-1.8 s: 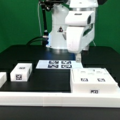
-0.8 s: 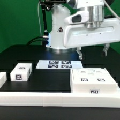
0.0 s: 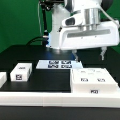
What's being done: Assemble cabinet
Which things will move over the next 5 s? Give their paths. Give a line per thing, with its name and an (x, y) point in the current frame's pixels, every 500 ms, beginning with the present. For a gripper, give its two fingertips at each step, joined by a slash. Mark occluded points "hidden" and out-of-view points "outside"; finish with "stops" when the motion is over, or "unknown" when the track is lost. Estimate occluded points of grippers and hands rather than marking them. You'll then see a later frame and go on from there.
white cabinet body with doors: (93, 81) (93, 81) (93, 81) (93, 81) (93, 81) (93, 81) (93, 81) (93, 81) (92, 79) (92, 76) (94, 72)
gripper: (80, 62)/(99, 60) (80, 66)/(99, 64) (81, 70)/(99, 67) (78, 70)/(96, 69) (76, 71)/(94, 69) (79, 79)/(97, 77) (81, 79)/(95, 77) (84, 78)/(90, 78) (84, 78)/(90, 78) (84, 62)/(91, 61) (85, 57)/(91, 57)

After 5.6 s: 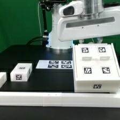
white cabinet body with doors: (96, 68) (93, 65) (90, 62) (90, 64) (91, 67) (91, 69) (91, 70) (94, 71) (94, 72) (93, 73) (93, 73)
gripper: (88, 51)/(95, 50) (87, 40)/(94, 40) (86, 42)/(93, 42) (85, 44)/(92, 43) (86, 41)/(94, 40) (85, 48)/(93, 48) (87, 48)/(94, 48) (89, 48)/(96, 48) (90, 48)/(97, 48) (89, 48)/(97, 48) (90, 49)/(98, 49)

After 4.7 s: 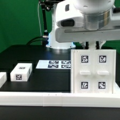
white cabinet body with doors: (93, 73) (93, 73) (88, 73) stops
gripper: (88, 48)/(96, 48) (88, 49)/(100, 49) (83, 49)/(106, 48) (83, 49)/(106, 48) (82, 42)/(106, 40) (71, 28)/(92, 25) (65, 39)/(86, 36) (44, 53)/(64, 50) (42, 54)/(61, 52) (20, 57)/(38, 56) (16, 60)/(34, 59)

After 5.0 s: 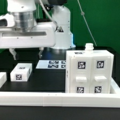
white rectangular cabinet top block: (22, 72) (22, 72) (22, 72) (22, 72) (22, 72) (22, 72) (29, 61) (41, 47) (44, 45) (59, 31) (72, 28)
gripper: (16, 60)/(34, 59) (9, 62)/(26, 62) (12, 66)/(29, 66) (13, 69)/(30, 68) (14, 71)/(28, 71) (14, 71)/(28, 71) (21, 61)/(36, 61) (34, 47)/(49, 46) (36, 43)/(53, 42) (50, 30)/(68, 29) (57, 28)/(76, 28)

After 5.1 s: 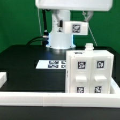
white rectangular cabinet top block: (75, 28) (82, 27) (90, 34) (92, 40) (92, 43) (93, 44) stops
gripper: (63, 26)/(82, 27) (69, 25)/(89, 26) (79, 33)/(98, 34) (79, 37)/(99, 38) (80, 42)/(100, 43) (81, 42)/(101, 43) (79, 43)/(102, 43) (79, 40)/(103, 40) (79, 42)/(103, 42) (80, 42)/(100, 42) (80, 42)/(100, 42)

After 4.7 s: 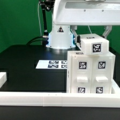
white cabinet body with doors: (90, 74) (90, 74) (92, 74) (94, 74) (95, 74) stops
white rectangular cabinet top block: (93, 44) (93, 44) (92, 44) (94, 44) (97, 44) (97, 45) stops
gripper: (80, 42)/(100, 42) (80, 42)/(100, 42) (83, 42)/(103, 43) (86, 42)/(102, 43) (95, 42)/(100, 43) (98, 42)/(98, 44) (98, 42)/(99, 44) (98, 35)/(108, 36) (92, 34)/(112, 34) (91, 35)/(116, 33) (94, 35)/(116, 33)

